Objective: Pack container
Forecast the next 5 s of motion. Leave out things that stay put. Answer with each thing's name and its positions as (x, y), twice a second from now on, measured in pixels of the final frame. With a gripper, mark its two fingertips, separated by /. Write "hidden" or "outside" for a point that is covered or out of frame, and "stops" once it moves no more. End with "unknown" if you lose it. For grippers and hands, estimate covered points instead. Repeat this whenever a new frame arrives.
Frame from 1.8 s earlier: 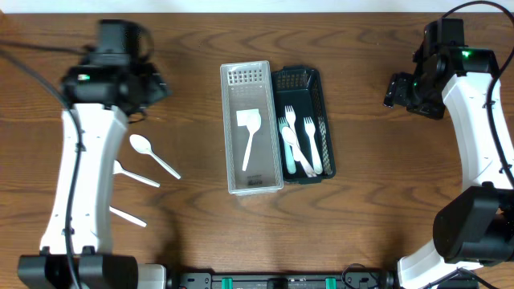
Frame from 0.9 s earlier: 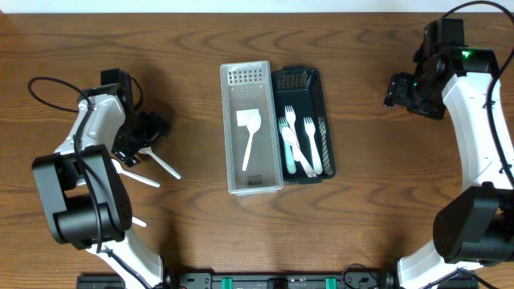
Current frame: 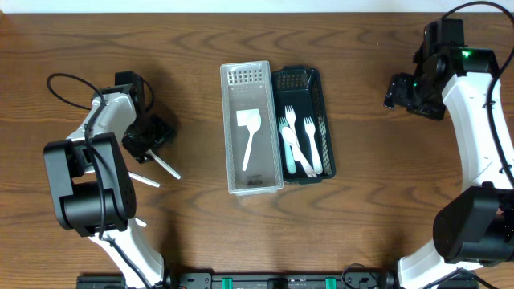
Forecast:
white plastic spoon: (153, 154) (158, 150) (164, 144) (201, 113) (252, 136) (248, 148) stops
white plastic spoon: (125, 172) (125, 172) (125, 172) (125, 172) (125, 172) (125, 172) (125, 172) (125, 172) (125, 172) (126, 172) (147, 146)
robot's left gripper: (151, 158)/(169, 143) (158, 154)/(162, 151) (160, 158)/(161, 157) (212, 97)/(212, 97) (252, 130)/(254, 130) (184, 110)/(222, 105) (96, 161)/(121, 126) (117, 189)/(134, 156) (125, 191)/(143, 159) (134, 177)/(136, 173) (140, 173)/(141, 172)

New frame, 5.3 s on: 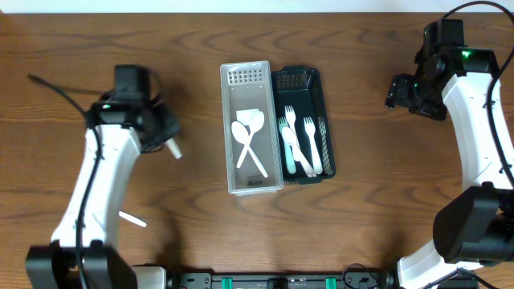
white plastic spoon: (160, 131) (221, 132) (244, 132) stops
white plastic spoon: (113, 210) (113, 210) (113, 210) (113, 210) (113, 210) (113, 210) (113, 210) (114, 208) (117, 201) (118, 196) (132, 177)
robot's left gripper: (166, 129)/(167, 129) (234, 117)/(235, 117) (231, 130)/(254, 130) (123, 142)/(157, 115) (81, 200)/(97, 161) (106, 221)/(121, 186) (108, 214)/(123, 181) (110, 211)/(123, 182) (115, 203)/(121, 190) (117, 198)/(118, 195) (121, 203)/(121, 203)

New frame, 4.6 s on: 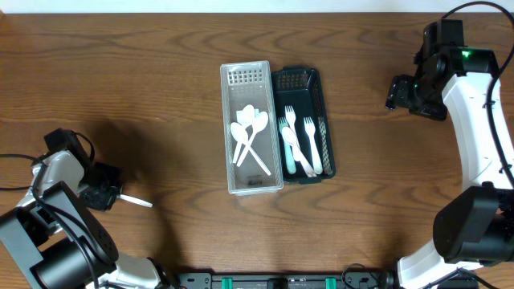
white plastic spoon: (249, 147) (249, 147) (249, 147) (249, 147) (249, 147) (249, 147) (249, 147) (249, 147) (247, 147) (242, 147) (238, 147)
white plastic spoon: (243, 132) (243, 132) (243, 132) (243, 132) (243, 132) (243, 132) (243, 132) (243, 132) (240, 132) (235, 132) (232, 132)
white plastic spoon: (118, 195) (136, 172) (176, 146) (227, 135) (243, 152) (247, 156) (247, 156) (247, 156) (245, 156) (239, 157) (236, 157)
clear plastic basket: (251, 128) (251, 128) (251, 128) (251, 128) (251, 128) (251, 128) (251, 128) (251, 128) (248, 128) (243, 128) (239, 128)
dark green basket with forks: (304, 125) (304, 125) (304, 125) (304, 125) (304, 125) (304, 125) (304, 125) (304, 125) (300, 126) (294, 127) (291, 127)
robot's left gripper: (118, 197)/(118, 196) (126, 207)/(127, 206) (171, 121)/(172, 120) (239, 123)/(240, 123) (237, 135)/(254, 138) (180, 105)/(219, 104) (96, 109)/(138, 89) (86, 116)/(125, 92) stops
robot's right gripper: (391, 103)/(422, 112) (391, 103)/(422, 112) (391, 100)/(422, 109) (391, 100)/(422, 109) (391, 100)/(422, 109) (388, 101)/(415, 107) (375, 109)/(375, 109) (346, 131)/(346, 131) (326, 136)/(326, 136) (321, 137)/(321, 137) (317, 137)/(317, 137)

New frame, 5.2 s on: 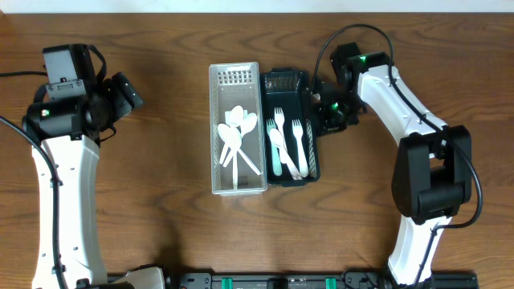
robot's left gripper: (87, 117)/(126, 93) (93, 88)/(138, 74) (114, 71)/(159, 64) (127, 72)/(174, 70) (119, 123)/(167, 119) (119, 156)/(166, 152) stops
robot's right gripper: (316, 136)/(317, 136) (344, 81)/(356, 80) (396, 53)/(437, 57) (443, 50)/(492, 61) (385, 129)/(431, 132) (369, 165)/(415, 165) (369, 166)/(415, 166) (368, 161)/(414, 160) (391, 166)/(440, 169) (387, 147)/(433, 149) (389, 153)/(437, 153)

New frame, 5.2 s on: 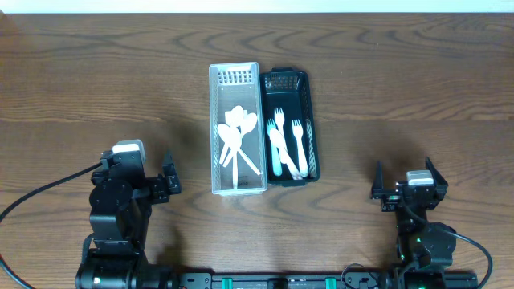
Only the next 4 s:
robot's left gripper: (120, 156)/(167, 152) (120, 156)/(167, 152) (120, 156)/(167, 152) (114, 175)/(162, 170) (106, 178)/(154, 170) (119, 163)/(165, 159) (126, 165)/(170, 163) (133, 163)/(178, 164) (134, 162)/(178, 164)

